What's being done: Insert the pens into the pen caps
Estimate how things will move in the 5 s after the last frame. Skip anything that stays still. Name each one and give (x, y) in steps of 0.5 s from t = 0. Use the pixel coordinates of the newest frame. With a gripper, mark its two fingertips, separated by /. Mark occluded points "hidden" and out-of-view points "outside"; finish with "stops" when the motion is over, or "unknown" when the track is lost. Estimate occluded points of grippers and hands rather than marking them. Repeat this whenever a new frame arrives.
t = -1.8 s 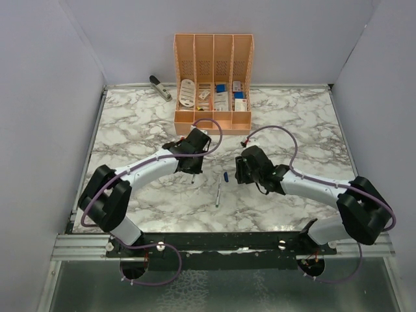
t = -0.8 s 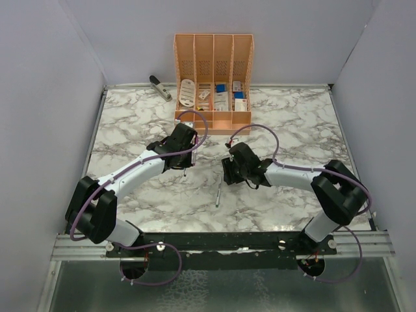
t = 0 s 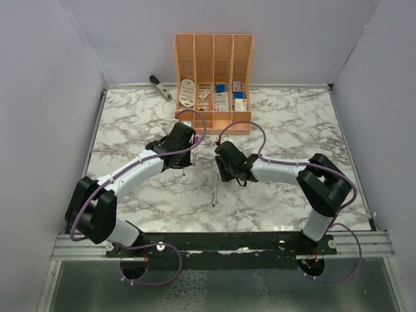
white pen with blue tip: (186, 161) (185, 161) (186, 160) (192, 155) (213, 150) (224, 151) (229, 153) stops
robot's left gripper: (185, 161)/(187, 161) (184, 160)/(186, 160) (184, 160)/(186, 161) (192, 154)/(194, 154) (216, 151)/(218, 152) (228, 158)/(229, 159) (230, 156)/(231, 157) stops
robot's right gripper: (222, 176)/(227, 174) (225, 179)/(227, 178) (227, 177)/(228, 177) (240, 143)/(241, 143) (244, 124)/(245, 124) (237, 122)/(237, 121) (235, 124)/(236, 124) stops

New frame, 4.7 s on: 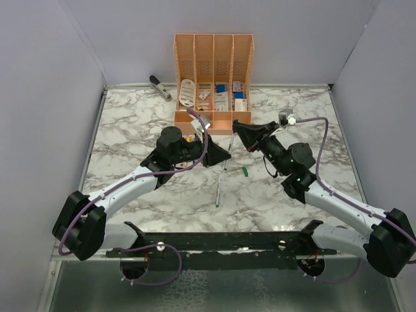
white pen with blue tip: (229, 152) (229, 152) (229, 149) (228, 147) (226, 143) (221, 138) (212, 127) (211, 139) (207, 156) (203, 153) (202, 151)
blue pen cap: (235, 125) (234, 125) (233, 128) (230, 129) (228, 126) (221, 122) (208, 114) (210, 124) hidden hidden hidden
robot's left gripper: (230, 154)/(231, 155) (230, 154)/(231, 155) (229, 149)/(230, 150) (228, 147)/(229, 148) (227, 142)/(228, 143) (222, 141)/(224, 142) (214, 132)/(216, 132) (211, 139)/(213, 140) (207, 160)/(209, 160) (202, 155)/(204, 155) (202, 151)/(206, 151)
robot's right gripper: (235, 124)/(236, 124) (234, 124)/(235, 124) (233, 128)/(234, 127) (229, 129)/(230, 129) (228, 126)/(229, 126) (220, 128)/(221, 128) (217, 136)/(217, 136) (226, 130)/(229, 129) (238, 126)/(241, 126) (241, 130)/(244, 129) (241, 133)/(244, 132)

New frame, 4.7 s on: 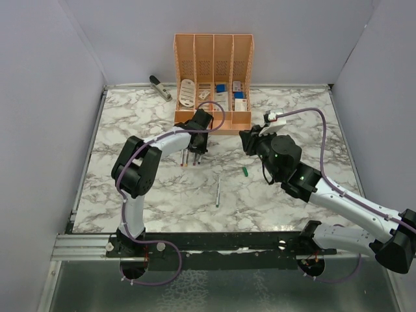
white pen with green tip: (218, 192) (218, 192) (218, 192) (218, 192) (218, 192) (216, 192) (213, 191) (212, 190) (212, 190) (205, 185) (195, 173)
robot's left gripper: (200, 152)/(202, 153) (202, 151)/(207, 152) (200, 146)/(208, 147) (209, 179)/(219, 182) (213, 189)/(222, 194) (211, 191)/(219, 195) (209, 190)/(214, 192) (208, 191)/(211, 192) (209, 192)/(210, 192) (207, 187)/(208, 188) (196, 170)/(196, 171)
robot's right gripper: (241, 131)/(244, 130) (241, 133)/(244, 133) (238, 150)/(251, 149) (247, 158)/(261, 159) (255, 157)/(267, 158) (252, 156)/(265, 158) (252, 156)/(265, 158) (250, 157)/(263, 159) (250, 158)/(262, 159) (250, 163)/(257, 164) (245, 168)/(253, 167)

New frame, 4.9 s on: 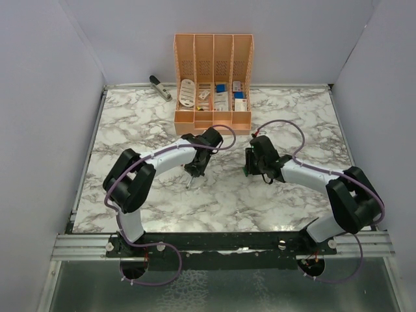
white pen with green tip: (194, 175) (195, 162) (197, 154) (202, 154) (212, 157) (223, 152) (230, 154) stops
green pen cap: (245, 172) hidden hidden hidden hidden (248, 133) (241, 126) (237, 128) (235, 128) stops
robot's left gripper: (194, 175)/(194, 175) (199, 156)/(200, 157) (196, 151)/(196, 151) (205, 153)/(205, 153) (214, 156)/(214, 156) (225, 151)/(225, 151) (232, 155)/(232, 155) stops
robot's right gripper: (246, 168)/(254, 167) (241, 168)/(249, 167) (243, 170)/(247, 169) (245, 169)/(246, 169) (245, 139)/(246, 139) (249, 130)/(250, 130) (241, 124)/(242, 123) (237, 126)/(237, 125) (235, 126)/(236, 125) stops

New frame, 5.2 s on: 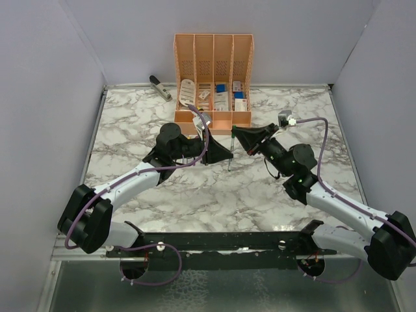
white pen with green tip: (231, 151) (230, 149) (229, 145) (225, 143) (222, 143) (218, 152) (217, 150) (213, 150) (211, 152) stops
green pen cap: (233, 131) (231, 131) (229, 129) (226, 128) (223, 128) (220, 137) (220, 137) hidden hidden (213, 143) (213, 143)
robot's left gripper: (233, 154)/(233, 154) (232, 150)/(232, 150) (230, 141)/(231, 142) (225, 142)/(226, 142) (223, 143)/(223, 143) (219, 152)/(219, 152) (219, 150)/(219, 150) (213, 149)/(214, 149) (207, 154)/(211, 155) (207, 154)/(212, 154) (205, 126)/(211, 127)
robot's right gripper: (234, 128)/(234, 128) (230, 131)/(230, 130) (229, 125)/(230, 125) (225, 128)/(225, 128) (223, 128)/(224, 127) (226, 123)/(236, 119) (248, 118)/(259, 117) (253, 125)/(265, 124) (251, 126)/(262, 125) (252, 128)/(263, 127) (254, 133)/(270, 133)

